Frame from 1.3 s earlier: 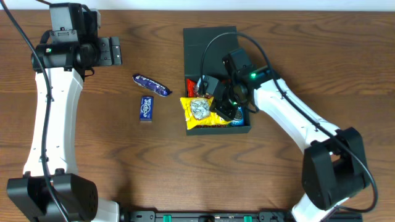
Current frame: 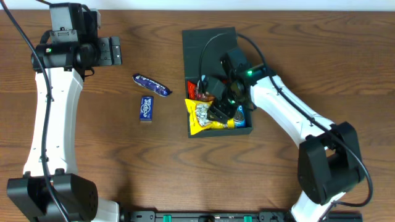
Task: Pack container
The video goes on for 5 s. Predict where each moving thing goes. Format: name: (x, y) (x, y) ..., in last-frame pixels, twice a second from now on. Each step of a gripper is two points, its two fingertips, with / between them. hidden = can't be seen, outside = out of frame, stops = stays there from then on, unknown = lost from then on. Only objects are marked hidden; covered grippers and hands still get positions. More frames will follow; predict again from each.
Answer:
left gripper: (119, 41)/(120, 62) (119, 41)/(120, 62) (119, 41)/(120, 62) (119, 41)/(120, 62) (120, 41)/(121, 62) (124, 44)/(123, 64) (141, 60)/(127, 76) (151, 68)/(129, 84) (159, 67)/(134, 89) (171, 68)/(142, 93) (170, 68)/(144, 93)
right gripper: (209, 116)/(217, 121) (205, 117)/(213, 123) (200, 119)/(210, 125) (195, 120)/(206, 126) (219, 87)/(227, 97) (238, 60)/(243, 74) (235, 62)/(242, 75) (234, 64)/(241, 76) (234, 65)/(241, 77) stops

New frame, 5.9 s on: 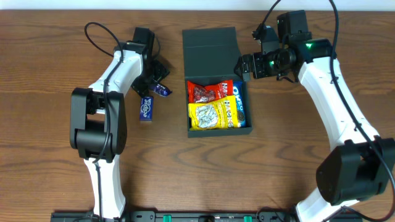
dark blue chocolate bar: (152, 85) (152, 86) (151, 87) (151, 87) (151, 87) (152, 87) (152, 88) (153, 89) (162, 77) (179, 72) (229, 98)
left gripper: (168, 72)/(145, 95) (164, 77)/(146, 95) (159, 82)/(149, 92) (155, 67)/(143, 77) (153, 66)/(140, 75) (154, 80)/(144, 87) (154, 83)/(147, 88) (154, 84)/(147, 88) (163, 69)/(155, 73) (181, 63)/(173, 67) (233, 90)/(225, 91)
right gripper: (235, 68)/(242, 80) (235, 69)/(242, 81) (235, 70)/(242, 81) (260, 63)/(262, 79) (277, 59)/(275, 78) (279, 58)/(276, 78) (279, 57)/(276, 78) (280, 57)/(276, 78) (287, 55)/(283, 75) (300, 53)/(294, 73) (333, 51)/(324, 71)

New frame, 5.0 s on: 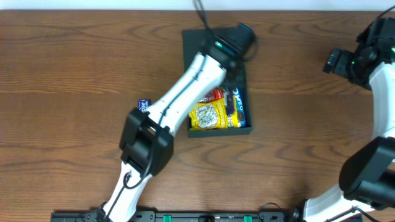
dark blue chocolate bar: (229, 98) (244, 109) stops
left gripper: (233, 90)/(225, 91) (250, 102)/(241, 102) (253, 102)/(241, 101) (255, 100)/(240, 99) (234, 91)/(220, 90) (171, 74)/(151, 77) (159, 91)/(133, 95) (160, 105)/(130, 110) (158, 109)/(130, 114) (155, 111)/(134, 115) (152, 112)/(139, 115)

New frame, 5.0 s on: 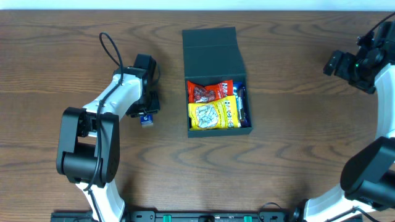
blue Eclipse mint tin: (146, 113) (160, 89) (213, 91) (235, 101) stops
left gripper: (152, 112)/(139, 115) (166, 89)/(153, 91) (220, 93)/(207, 92) (242, 104)/(227, 103) (241, 102)/(221, 101) (208, 82)/(188, 84) (139, 50)/(123, 63) (120, 54)/(114, 60) (144, 58)/(140, 63) (168, 66)/(166, 68) (175, 67)/(173, 70)
right gripper: (335, 52)/(324, 73) (335, 52)/(325, 73) (335, 51)/(325, 72) (335, 51)/(325, 72) (334, 52)/(324, 73) (327, 53)/(318, 71) (290, 58)/(287, 67) (256, 71)/(254, 78) (249, 74)/(249, 78) (244, 74)/(244, 77) (242, 69)/(243, 71)

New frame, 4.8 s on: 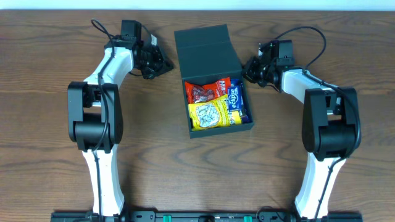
dark green box with hinged lid: (213, 81) (213, 81) (213, 81) (211, 80) (209, 76) (207, 70) (211, 94) (212, 104) stops
left gripper: (173, 66)/(172, 68) (177, 70)/(176, 72) (182, 70)/(181, 73) (179, 68)/(178, 71) (176, 59)/(175, 62) (174, 47)/(173, 50) (169, 44)/(169, 47) (164, 49)/(163, 52) (148, 55)/(148, 58) (136, 83)/(136, 86) (143, 104)/(143, 106)
right gripper: (242, 72)/(243, 75) (242, 64)/(243, 67) (239, 62)/(239, 64) (236, 53)/(237, 60) (236, 50)/(237, 56) (237, 48)/(238, 53) (235, 56)/(237, 60) (242, 60)/(243, 62) (254, 68)/(254, 71) (263, 90)/(263, 93) (251, 115)/(251, 119)

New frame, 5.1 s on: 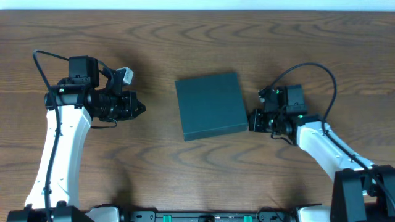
left gripper: (145, 107)/(145, 110) (144, 108)/(144, 110) (140, 113)/(140, 116) (136, 139)/(134, 143) (147, 170)/(138, 171) (154, 178)/(130, 173) (148, 175)/(113, 173) (142, 163)/(105, 162) (141, 149)/(106, 149) (145, 147)/(112, 147) (147, 147)/(114, 147)
right gripper: (248, 120)/(248, 124) (241, 124)/(241, 128) (244, 131)/(245, 134) (262, 149)/(263, 152) (268, 182)/(279, 183) (262, 192)/(289, 188) stops

